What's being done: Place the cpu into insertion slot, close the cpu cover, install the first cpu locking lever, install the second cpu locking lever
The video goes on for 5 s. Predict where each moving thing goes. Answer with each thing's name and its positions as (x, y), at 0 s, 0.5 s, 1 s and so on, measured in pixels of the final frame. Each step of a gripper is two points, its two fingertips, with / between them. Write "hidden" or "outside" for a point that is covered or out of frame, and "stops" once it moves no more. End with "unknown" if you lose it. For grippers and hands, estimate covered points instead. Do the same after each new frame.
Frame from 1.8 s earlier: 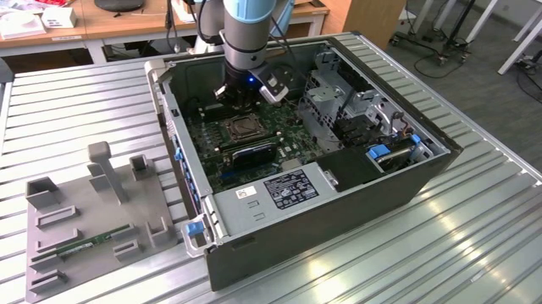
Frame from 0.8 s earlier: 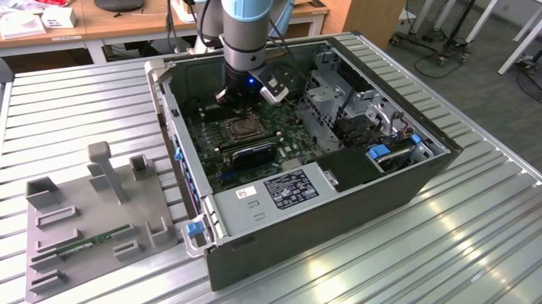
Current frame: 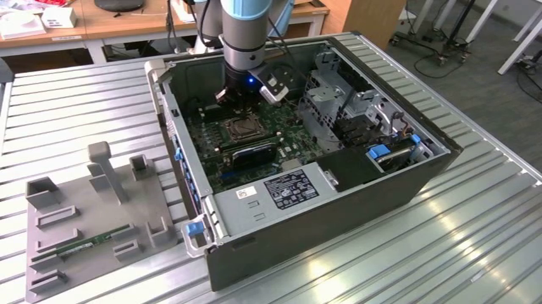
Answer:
gripper: (243, 120)/(243, 120) (243, 118)/(243, 119) (243, 117)/(243, 117) (243, 117)/(243, 117) (243, 115)/(243, 115) (242, 112)/(242, 112) (239, 111)/(238, 111) (235, 110)/(235, 110) (234, 109)/(233, 109) stops

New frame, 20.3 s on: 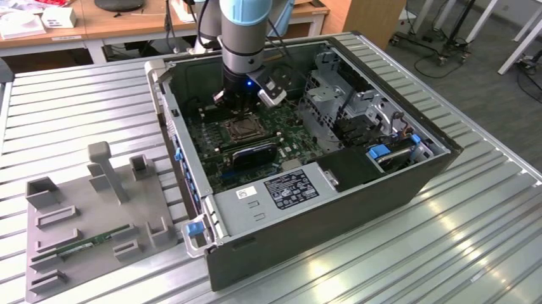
gripper: (241, 121)/(240, 121) (241, 119)/(241, 119) (241, 117)/(241, 117) (241, 115)/(241, 115) (241, 112)/(241, 112) (240, 111)/(240, 111) (240, 110)/(240, 110) (239, 109)/(239, 109) stops

